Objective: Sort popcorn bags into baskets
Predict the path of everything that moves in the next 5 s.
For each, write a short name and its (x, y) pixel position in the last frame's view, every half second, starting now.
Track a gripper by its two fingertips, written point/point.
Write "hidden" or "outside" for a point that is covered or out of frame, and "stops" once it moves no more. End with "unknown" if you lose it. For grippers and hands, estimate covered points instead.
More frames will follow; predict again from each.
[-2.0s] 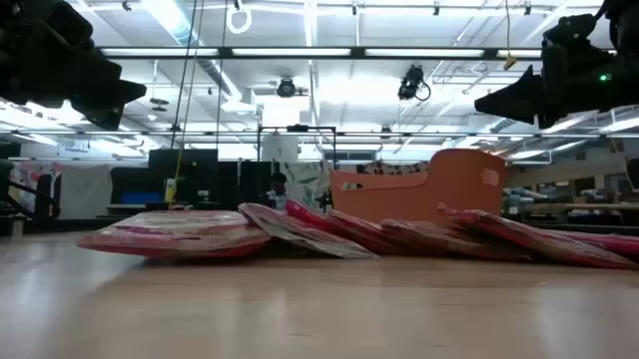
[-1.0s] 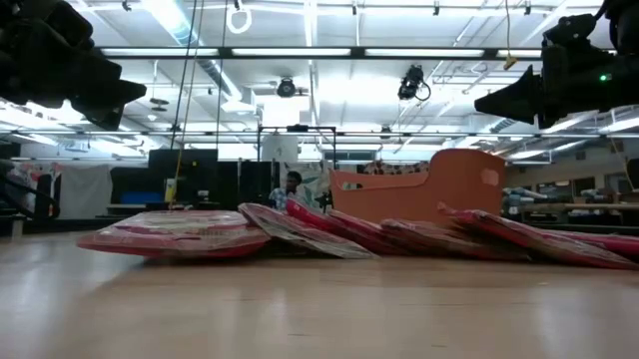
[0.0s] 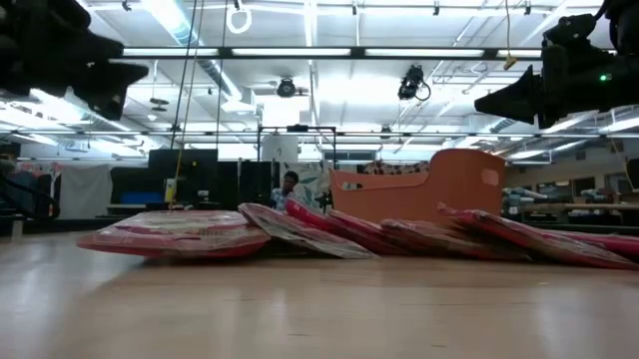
red wrapped popcorn bag: (175, 234) (175, 234) (175, 234) (175, 234) (175, 234) (174, 233) (189, 202) (267, 135) (356, 113) (393, 144) hidden
red wrapped popcorn bag: (306, 232) (306, 232) (306, 232) (306, 232) (306, 232) (306, 232) (316, 232) (323, 234) stops
robot's left gripper: (146, 72)/(125, 52) (150, 49)/(128, 27) (152, 106)/(128, 95) (130, 173)/(99, 176) (151, 187)/(118, 213) (163, 202)/(135, 233) (175, 208)/(174, 209) (222, 122)/(222, 122) (316, 123)/(316, 123) (364, 147)/(364, 147) (360, 161)/(356, 169)
robot's right gripper: (474, 104)/(476, 108) (474, 105)/(476, 108) (474, 104)/(476, 107) (475, 69)/(475, 76) (473, 59)/(472, 66) (467, 72)/(467, 79) (462, 84)/(463, 90) (446, 61)/(447, 67) (434, 76)/(437, 79) (448, 63)/(451, 66) (452, 67)/(455, 69)

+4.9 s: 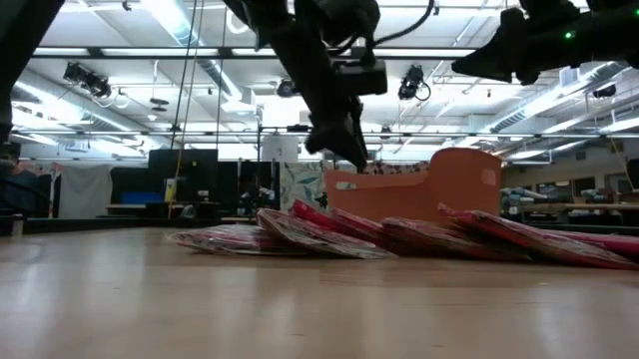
red wrapped popcorn bag: (323, 235) (323, 235) (323, 235) (321, 237) (314, 221) (311, 168) (350, 111) (380, 150) hidden hidden hidden
red wrapped popcorn bag: (392, 232) (392, 232) (392, 232) (392, 232) (398, 232) (410, 231) stops
red wrapped popcorn bag: (346, 226) (346, 226) (346, 226) (347, 226) (352, 222) (360, 217) (352, 239) stops
robot's left gripper: (365, 157)/(363, 166) (306, 201)/(290, 211) (276, 183)/(258, 193) (278, 202)/(257, 217) (272, 229)/(264, 234) (270, 142)/(269, 142) (330, 105)/(330, 105) (366, 146)/(366, 147) (351, 150)/(349, 160) (235, 203)/(214, 211) (220, 227)/(197, 239)

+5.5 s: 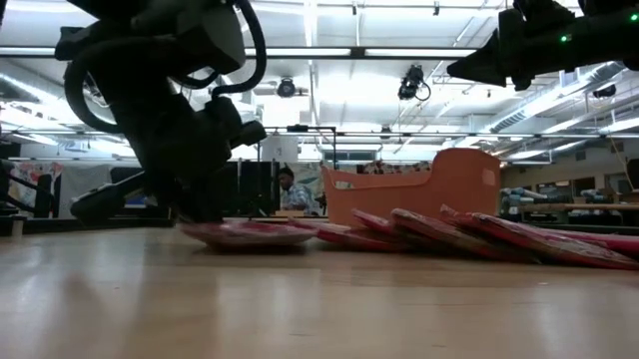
red wrapped popcorn bag: (248, 234) (304, 161) (356, 109) (382, 137) hidden hidden hidden hidden hidden hidden hidden
red wrapped popcorn bag: (412, 233) (412, 233) (412, 233) (412, 233) (412, 233) (412, 233) (411, 232) (385, 173) (376, 118) (394, 141) hidden
red wrapped popcorn bag: (347, 237) (345, 238) (342, 238) (342, 238) (342, 238) (342, 238) (341, 238) (333, 239) (321, 239) stops
red wrapped popcorn bag: (463, 236) (463, 236) (463, 236) (463, 236) (463, 236) (463, 236) (463, 236) (459, 241) (452, 244) stops
robot's left gripper: (218, 239)/(213, 242) (234, 147)/(233, 148) (320, 114)/(320, 114) (355, 146)/(355, 147) (364, 163)/(365, 169) (352, 201)/(338, 211) (370, 208)/(358, 221) (344, 179)/(343, 179) (347, 93)/(346, 93) (372, 137)/(373, 137) (367, 167)/(364, 172)

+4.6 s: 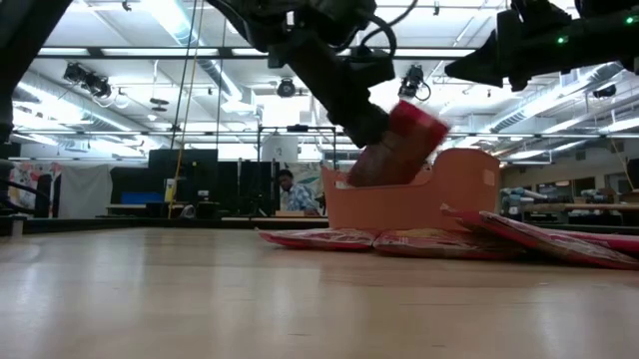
red wrapped popcorn bag: (318, 239) (318, 239) (318, 239) (327, 238) (359, 220) (362, 161) (379, 108) (382, 118) (388, 126) hidden hidden
red wrapped popcorn bag: (450, 244) (450, 244) (450, 244) (456, 245) (477, 245) stops
robot's left gripper: (375, 140)/(377, 142) (356, 176)/(352, 180) (303, 218)/(283, 226) (309, 231)/(288, 244) (313, 242)/(312, 243) (318, 151)/(318, 151) (339, 108)/(339, 108) (350, 133)/(350, 133) (358, 147)/(358, 147) (367, 152)/(373, 153) (394, 181)/(388, 193)

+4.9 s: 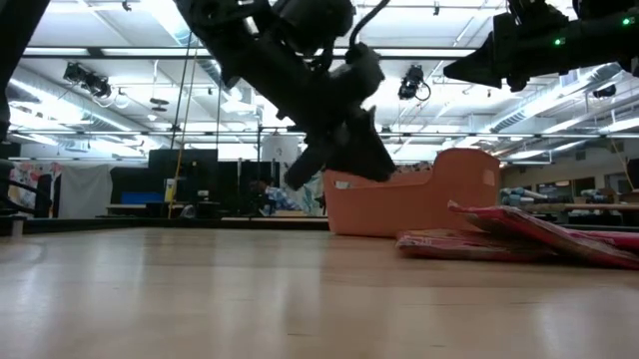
red wrapped popcorn bag: (475, 245) (475, 245) (473, 245) (468, 245) (463, 245) stops
robot's left gripper: (391, 169)/(387, 178) (407, 218)/(396, 231) (412, 220)/(400, 233) (401, 227)/(388, 240) (425, 173)/(415, 188) (426, 147)/(420, 159) (330, 104)/(329, 106) (285, 117)/(284, 118) (249, 94)/(248, 95) (214, 63)/(213, 63) (194, 51)/(193, 50)
robot's right gripper: (444, 71)/(447, 73) (444, 71)/(447, 73) (444, 71)/(447, 73) (444, 72)/(447, 74) (444, 70)/(446, 73) (443, 74)/(445, 76) (400, 86)/(402, 88) (389, 131)/(389, 132) (383, 143)/(389, 146) (411, 163)/(425, 160) (447, 203)/(471, 190)

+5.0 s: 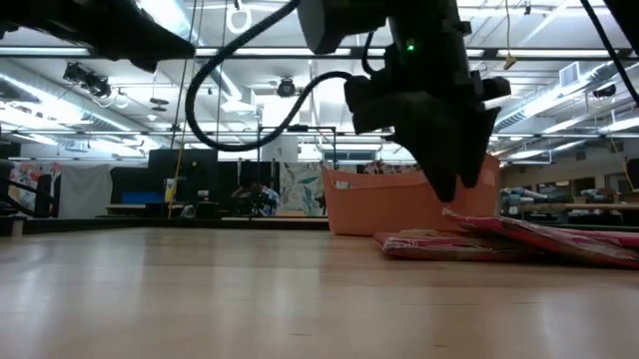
red wrapped popcorn bag: (547, 240) (549, 237) (551, 234) (395, 163) (355, 133) (375, 172) hidden hidden hidden hidden hidden
red wrapped popcorn bag: (459, 245) (465, 244) (470, 243) (395, 247) (387, 247) (387, 247) (387, 247) (387, 247) (386, 246) (383, 245) (380, 236)
robot's left gripper: (194, 50)/(193, 49) (191, 64)/(190, 63) (188, 73)/(187, 72) (187, 76)/(186, 75) (187, 76)/(186, 75) (183, 84)/(182, 83) (181, 89)/(180, 88) (169, 101)/(167, 100) (180, 79)/(178, 78) (180, 81)/(179, 80) (178, 85)/(177, 84)
robot's right gripper: (446, 201)/(470, 188) (476, 241)/(494, 220) (487, 234)/(488, 233) (357, 130)/(358, 130) (332, 106)/(332, 105) (370, 165)/(370, 163) (352, 158)/(356, 149) (316, 151)/(328, 147) (332, 227)/(347, 212) (350, 257)/(361, 239) (362, 249)/(362, 248)

